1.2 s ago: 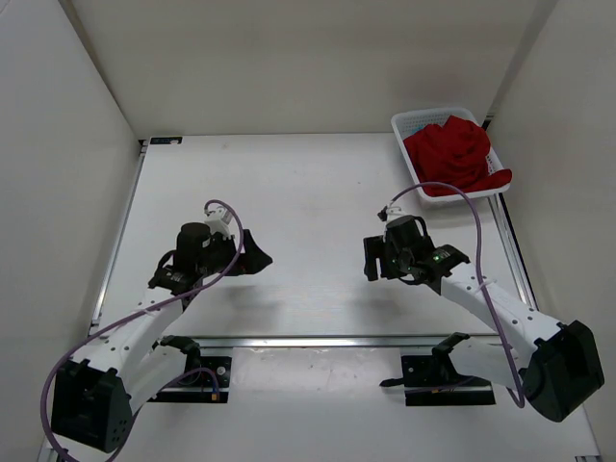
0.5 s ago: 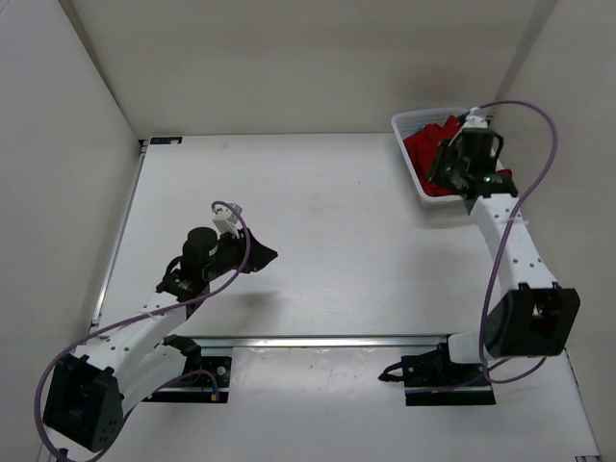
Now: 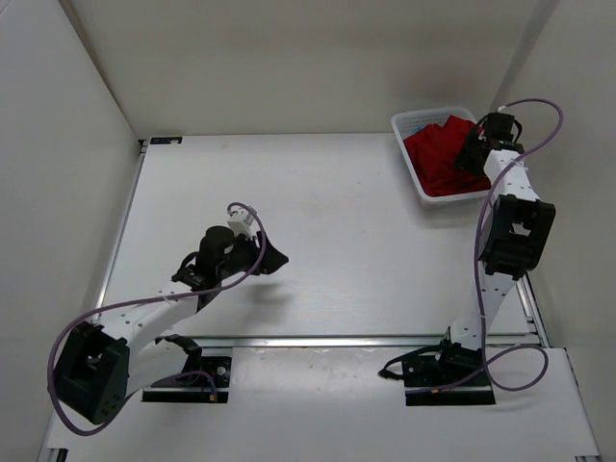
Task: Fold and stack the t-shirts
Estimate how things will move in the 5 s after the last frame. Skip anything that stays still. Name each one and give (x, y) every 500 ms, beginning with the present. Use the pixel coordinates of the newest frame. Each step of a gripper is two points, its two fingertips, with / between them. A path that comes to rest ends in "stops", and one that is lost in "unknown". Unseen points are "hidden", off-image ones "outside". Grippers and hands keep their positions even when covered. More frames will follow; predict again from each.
red t-shirt: (450, 158) (450, 158) (447, 148) (440, 130) (421, 140) (374, 209) (331, 272) (331, 272) (331, 272) (331, 272) (319, 260)
robot's left gripper: (275, 257)/(288, 258) (278, 254)/(291, 256) (277, 252)/(290, 253) (277, 243)/(289, 244) (251, 218)/(263, 217) (231, 218)/(243, 214) (275, 264)/(291, 267) (328, 282)/(347, 293) (343, 278)/(352, 282) (332, 259)/(332, 259) (245, 203)/(245, 203)
robot's right gripper: (459, 167)/(475, 174) (463, 155)/(475, 162) (467, 152)/(472, 154) (468, 130)/(470, 131) (409, 46)/(412, 44) (358, 177)/(360, 177) (379, 209)/(385, 210) (384, 265)/(394, 268) (385, 266)/(394, 269) (387, 255)/(389, 256) (383, 192)/(385, 192)

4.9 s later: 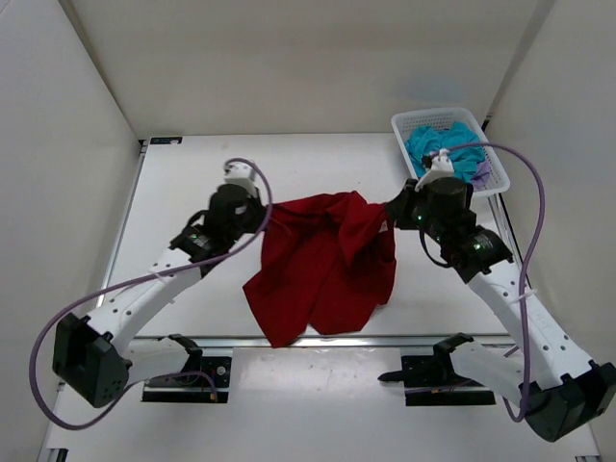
red t-shirt: (322, 264) (309, 248) (309, 236) (309, 222) stops
robot's left gripper: (267, 211)/(267, 211) (222, 184)/(222, 184) (238, 147)/(238, 147) (232, 203)/(241, 201) (258, 291)/(265, 288) (269, 300)/(276, 293) (271, 300)/(276, 293) (274, 300)/(277, 295) (277, 291)/(277, 291) (269, 283)/(269, 283) (270, 282)/(270, 282)
robot's right gripper: (385, 205)/(388, 206) (360, 180)/(363, 179) (376, 159)/(379, 160) (353, 163)/(360, 163) (359, 258)/(367, 257) (354, 265)/(361, 264) (354, 261)/(361, 260) (354, 260)/(361, 259) (355, 275)/(363, 274) (360, 301)/(372, 301) (356, 293)/(363, 294)

